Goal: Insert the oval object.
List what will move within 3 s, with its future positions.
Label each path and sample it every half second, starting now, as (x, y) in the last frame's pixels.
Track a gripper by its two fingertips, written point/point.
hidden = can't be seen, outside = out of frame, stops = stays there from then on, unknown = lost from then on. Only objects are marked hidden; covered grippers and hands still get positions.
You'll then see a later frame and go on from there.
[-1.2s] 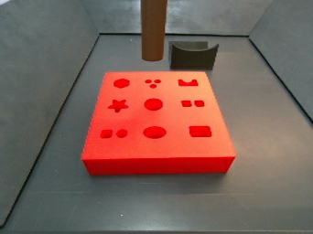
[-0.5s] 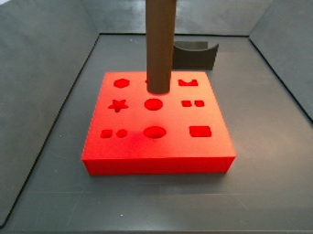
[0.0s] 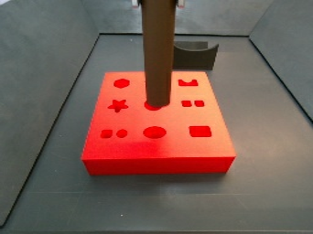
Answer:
brown oval peg: (158, 51) (158, 66) (157, 76) (155, 81) (156, 86) (157, 94) (155, 100)
gripper: (176, 3)/(140, 3) (176, 33)/(141, 33) (172, 47)/(140, 46) (172, 53)/(140, 52) (172, 62)/(140, 60) (173, 68)/(142, 66) (170, 95)/(143, 92)

